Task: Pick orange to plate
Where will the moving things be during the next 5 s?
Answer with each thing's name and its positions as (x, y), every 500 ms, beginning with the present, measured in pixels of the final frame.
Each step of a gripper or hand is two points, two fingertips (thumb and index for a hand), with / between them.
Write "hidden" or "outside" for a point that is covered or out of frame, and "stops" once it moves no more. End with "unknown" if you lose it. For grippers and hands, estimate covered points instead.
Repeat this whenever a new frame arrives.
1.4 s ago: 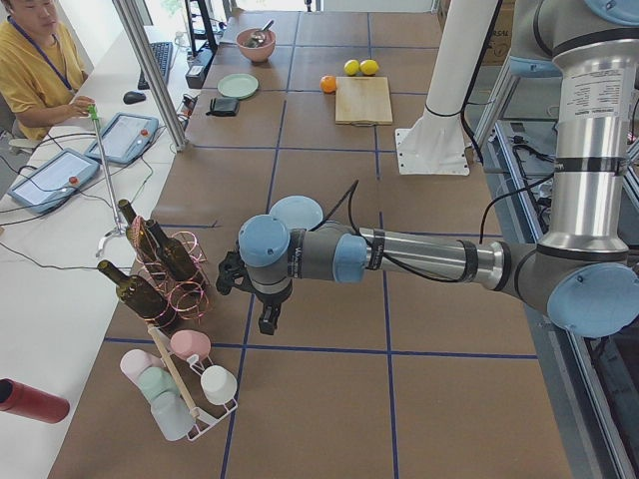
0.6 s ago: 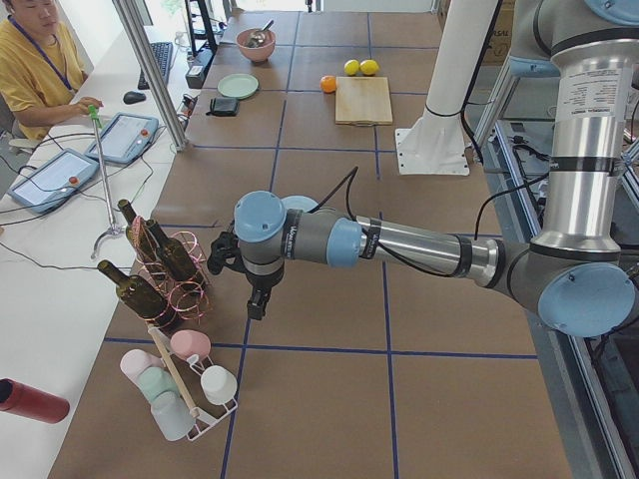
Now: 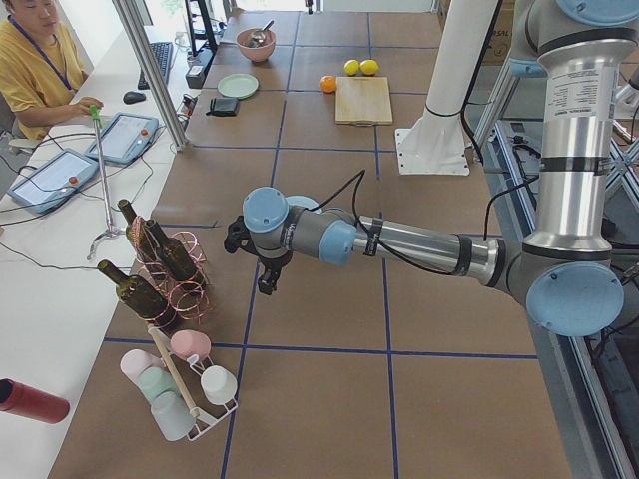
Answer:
light blue plate: (296, 214) (296, 214) (296, 214) (296, 213) (297, 213) (298, 213) (299, 184) (299, 150) (302, 146) (305, 146) (308, 146)
hand on the left: (91, 107)/(97, 111) (89, 108)/(94, 112) (87, 109)/(92, 113) (68, 86)/(70, 87) (42, 53)/(42, 50) (17, 21)/(13, 12) (14, 15)/(9, 7) (15, 14)/(9, 6) (39, 30)/(34, 24) (66, 48)/(62, 45) (94, 67)/(91, 66)
hand on the right: (95, 104)/(103, 107) (93, 105)/(100, 108) (90, 106)/(98, 109) outside outside outside outside outside outside outside (80, 73)/(85, 80)
robot's left gripper: (270, 291)/(285, 260) (282, 268)/(291, 242) (287, 253)/(293, 229) (295, 245)/(301, 222) (299, 245)/(303, 226) (300, 236)/(301, 232) (293, 205)/(293, 204) (298, 166)/(298, 166) (304, 160)/(304, 159) (308, 161)/(308, 161) (308, 156)/(308, 145)
robot's right gripper: (312, 16)/(309, 9) (313, 20)/(309, 13) (313, 21)/(310, 15) (314, 23)/(311, 17) (314, 23)/(311, 17) (315, 23)/(311, 17) (314, 23)/(311, 17) (313, 23)/(309, 17) (313, 28)/(308, 21) (314, 34)/(308, 28) (310, 53)/(305, 47)

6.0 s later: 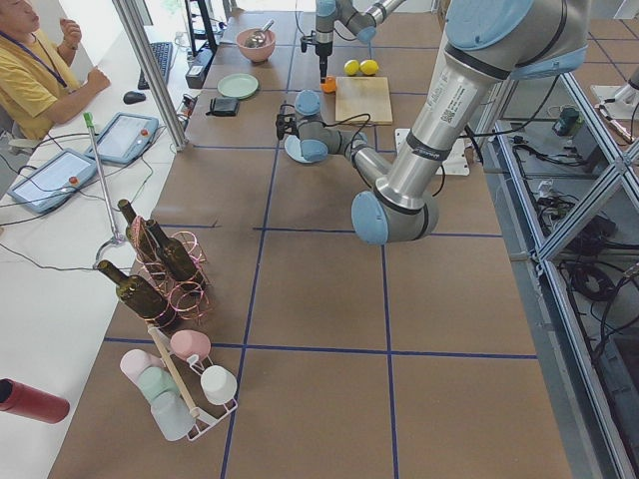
hand on the right: (63, 26)/(61, 20) (73, 54)/(74, 57) (80, 74)/(83, 83) outside outside outside outside outside outside outside outside
robot's left gripper: (304, 154)/(305, 139) (304, 153)/(304, 139) (304, 154)/(304, 139) (304, 153)/(304, 138) (301, 148)/(302, 133) (297, 151)/(299, 134) (296, 163)/(299, 146) stops
robot's right gripper: (323, 84)/(323, 74) (327, 90)/(327, 79) (328, 92)/(327, 80) (328, 93)/(328, 82) (327, 93)/(327, 84) (309, 108)/(311, 101) (301, 134)/(305, 126) (304, 146)/(308, 137) (304, 149)/(309, 140) (304, 149)/(309, 138) (308, 130)/(312, 121)

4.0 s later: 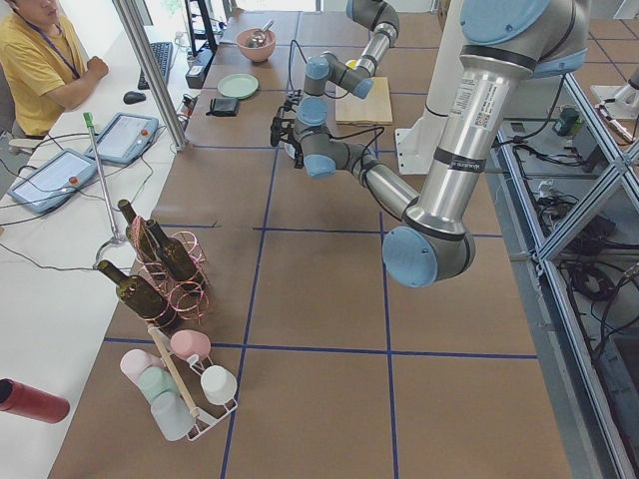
robot's left gripper: (297, 164)/(299, 146) (297, 164)/(299, 146) (296, 164)/(299, 146) (286, 177)/(290, 160) (263, 223)/(274, 207) (244, 291)/(260, 271) (249, 323)/(266, 296) (252, 319)/(269, 287) (264, 330)/(281, 298) stops
robot's right gripper: (304, 149)/(309, 140) (304, 149)/(309, 138) (308, 130)/(312, 121) (301, 77)/(306, 73) (304, 50)/(305, 44) (307, 23)/(306, 15) (309, 12)/(309, 5) stops

